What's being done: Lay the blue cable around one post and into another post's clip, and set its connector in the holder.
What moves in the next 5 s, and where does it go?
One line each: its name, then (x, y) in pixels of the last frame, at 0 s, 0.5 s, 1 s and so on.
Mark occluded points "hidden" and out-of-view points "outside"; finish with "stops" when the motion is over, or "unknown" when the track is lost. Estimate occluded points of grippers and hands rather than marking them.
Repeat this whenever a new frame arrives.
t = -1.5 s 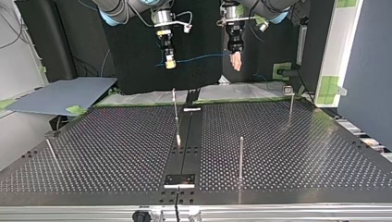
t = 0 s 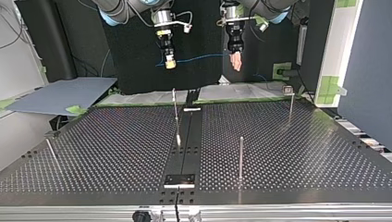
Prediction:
blue cable: (214, 55) (214, 55) (214, 55) (214, 54) (215, 51) (216, 44) (217, 37) (217, 40) (217, 50) (216, 64) (217, 80)
robot's left gripper: (236, 60) (236, 60) (236, 60) (236, 60) (236, 55) (229, 39) (230, 32) (235, 34) (234, 46) (236, 62) (247, 77)
robot's right gripper: (171, 64) (171, 64) (171, 64) (171, 61) (171, 61) (171, 61) (170, 57) (166, 60) (164, 74) (162, 86) (161, 97)

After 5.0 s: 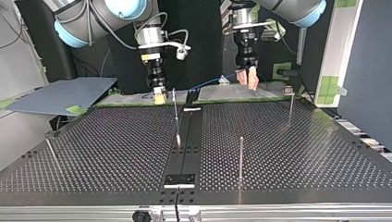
blue cable: (217, 80) (222, 91) (227, 102) (229, 115) (232, 128) (236, 137) (237, 153) (238, 169) (235, 166) (232, 159) (229, 154)
robot's left gripper: (247, 77) (253, 89) (258, 101) (263, 115) (268, 127) (281, 144) (281, 167) (284, 185) (288, 187) (282, 177) (266, 156)
robot's right gripper: (161, 97) (160, 109) (158, 121) (160, 132) (160, 148) (165, 148) (163, 153) (158, 154) (150, 153) (151, 147) (148, 136)

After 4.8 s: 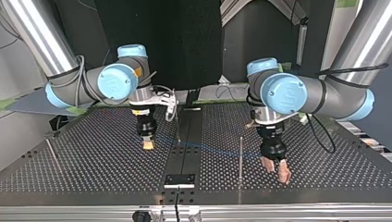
blue cable: (230, 155) (228, 152) (226, 151) (224, 150) (220, 146) (218, 145) (219, 146) (220, 149) (221, 149) (222, 147) (223, 144)
robot's left gripper: (275, 166) (255, 147) stops
robot's right gripper: (150, 140) (146, 131) (137, 123) (141, 105) (143, 86) (138, 67) (136, 67) (136, 65) (138, 58) (140, 50) (143, 44)

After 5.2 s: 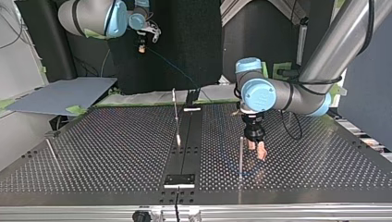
robot's left gripper: (255, 146) (255, 146) (255, 146) (256, 146) (255, 145) (256, 145) (256, 145) (255, 145) (255, 142) (257, 137) (253, 130)
robot's right gripper: (143, 48) (142, 57) (139, 57) (136, 61) (131, 72) (126, 82) stops

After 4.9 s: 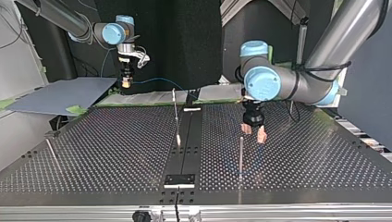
robot's left gripper: (253, 130) (265, 125) (287, 117) (296, 126) (287, 130) (288, 133) (284, 136) (283, 138) (290, 143) (298, 142) (309, 141)

